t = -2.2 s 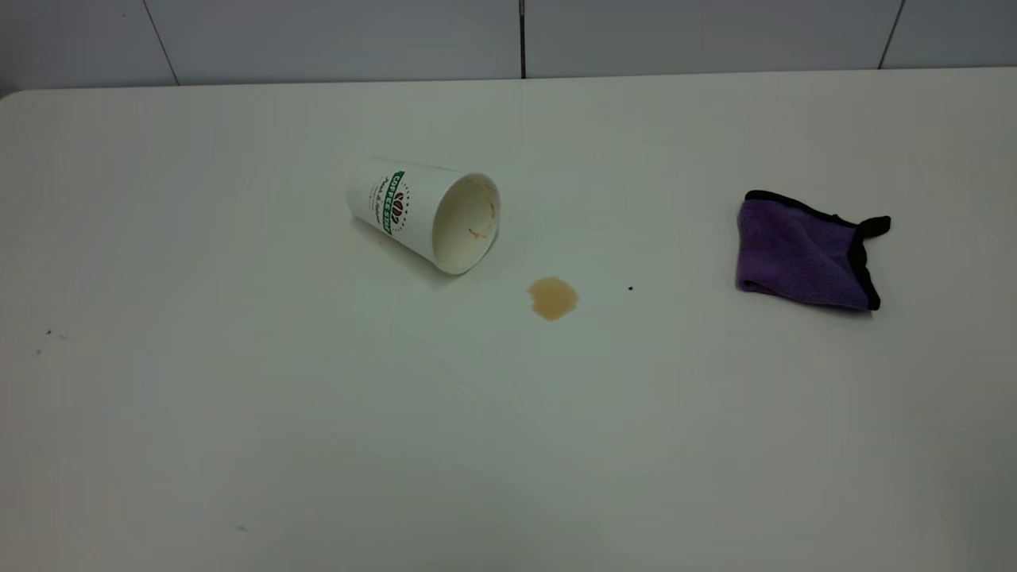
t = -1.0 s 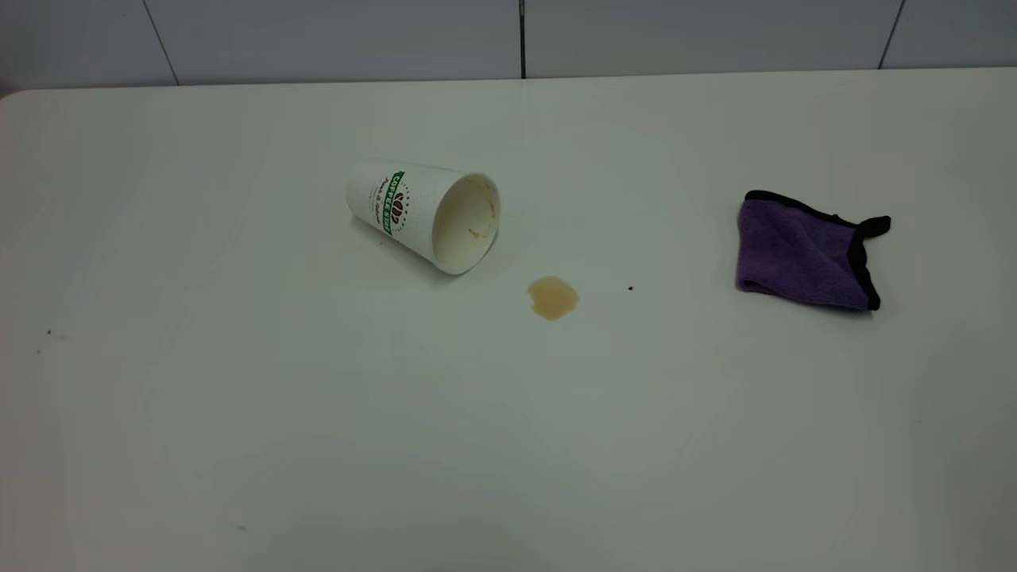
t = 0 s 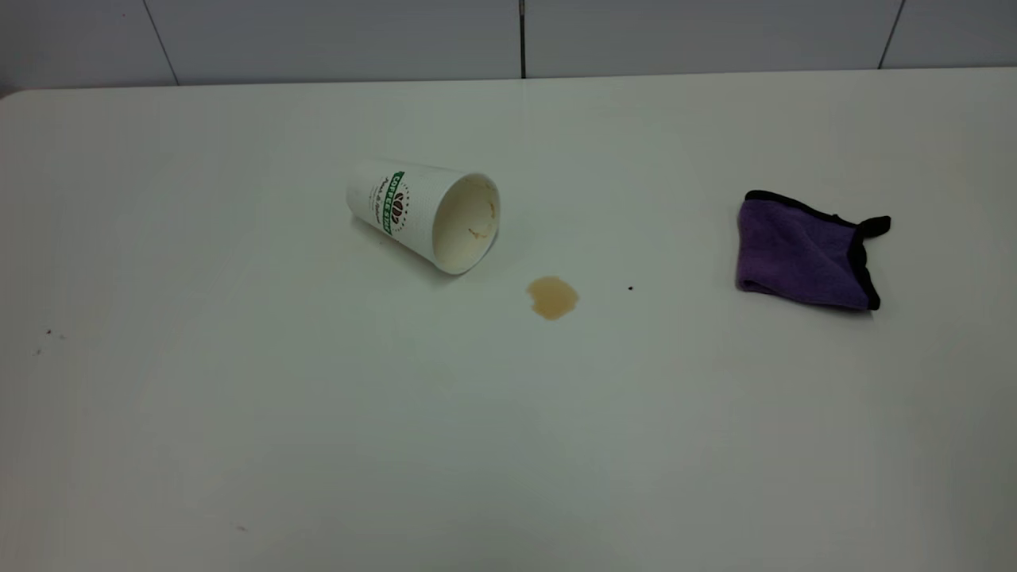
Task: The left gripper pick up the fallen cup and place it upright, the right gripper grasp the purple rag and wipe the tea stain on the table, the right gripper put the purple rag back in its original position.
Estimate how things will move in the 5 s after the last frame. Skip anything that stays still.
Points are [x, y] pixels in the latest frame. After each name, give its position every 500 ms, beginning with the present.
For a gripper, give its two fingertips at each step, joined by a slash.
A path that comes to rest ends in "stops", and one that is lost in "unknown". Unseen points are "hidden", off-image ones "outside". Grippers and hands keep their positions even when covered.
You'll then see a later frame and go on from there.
white paper cup: [426, 216] [426, 216] [426, 216] [426, 216] [426, 216] [426, 216] [426, 216] [418, 209] [405, 192] [410, 172] [432, 182]
robot's left gripper: outside outside [111, 85]/[182, 119] [313, 85]/[376, 128] [417, 124]/[469, 165] [413, 144]/[460, 186] [415, 161]/[458, 205] [406, 166]/[442, 204] [389, 154]/[389, 154] [348, 130]/[348, 130] [399, 159]/[399, 159]

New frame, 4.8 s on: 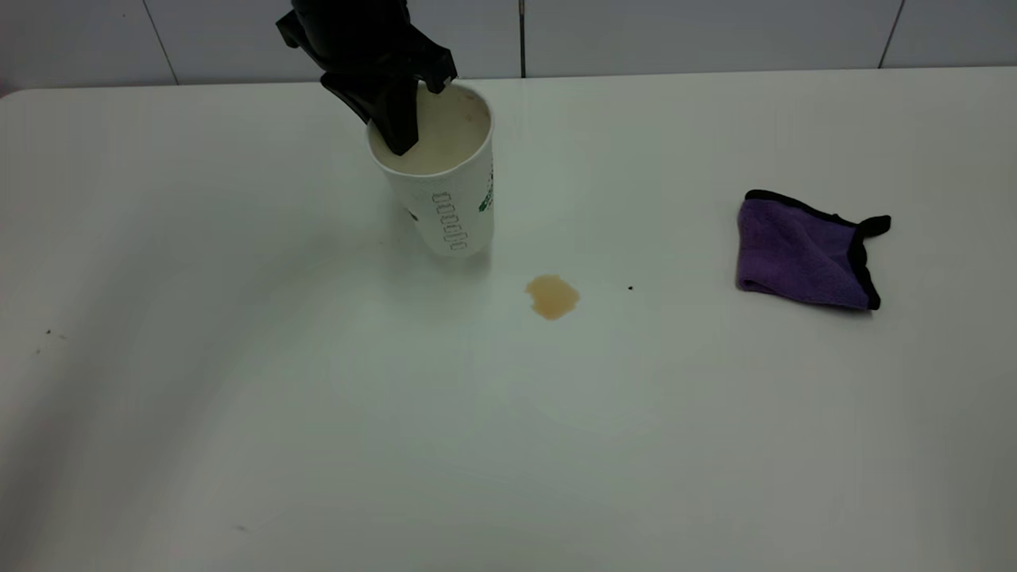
white paper cup: [439, 168] [417, 211] stops
robot's left gripper: [408, 149]/[408, 149] [390, 190]/[390, 190] [388, 185]/[399, 190] [371, 113]/[411, 130] outside outside outside outside stops

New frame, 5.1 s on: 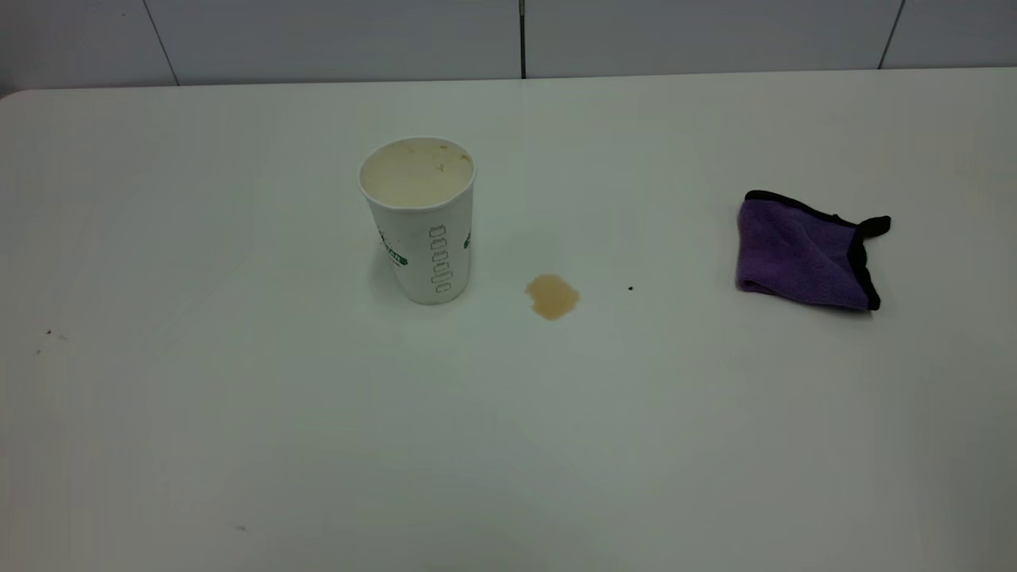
purple rag with black trim: [806, 253] [806, 253] [806, 253] [806, 253] [807, 254] [807, 254] [803, 255] [799, 256] [722, 252] [623, 251] [569, 275]
robot's right gripper: outside outside outside outside [833, 191]/[900, 175] [766, 214]/[819, 191] [772, 204]/[830, 199] [791, 232]/[811, 233] [675, 214]/[679, 214] [582, 222]/[586, 222] [533, 247]/[537, 248]

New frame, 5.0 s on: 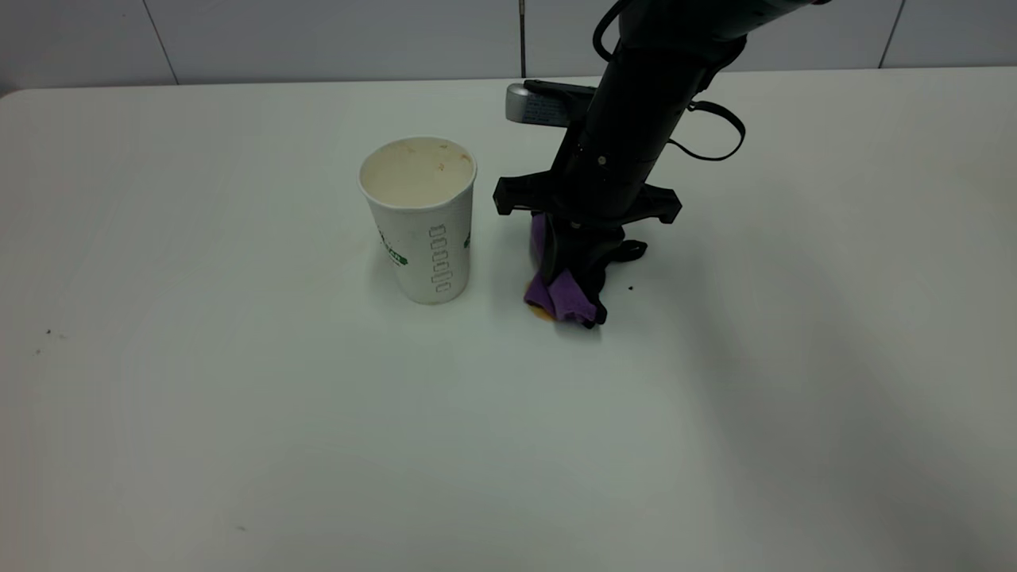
purple rag with black trim: [570, 273] [554, 296] [537, 299] [560, 286] [655, 280] [790, 253] [832, 252] [873, 251] [895, 253] [888, 259] [885, 261]
robot's right gripper: [535, 245]/[539, 245] [514, 275]/[518, 276] [497, 273]/[502, 274] [531, 261]/[535, 261] [627, 270]/[631, 269] [799, 235]/[804, 234] [813, 244]/[819, 243] [860, 247]/[915, 226] [813, 98]/[877, 83] outside outside

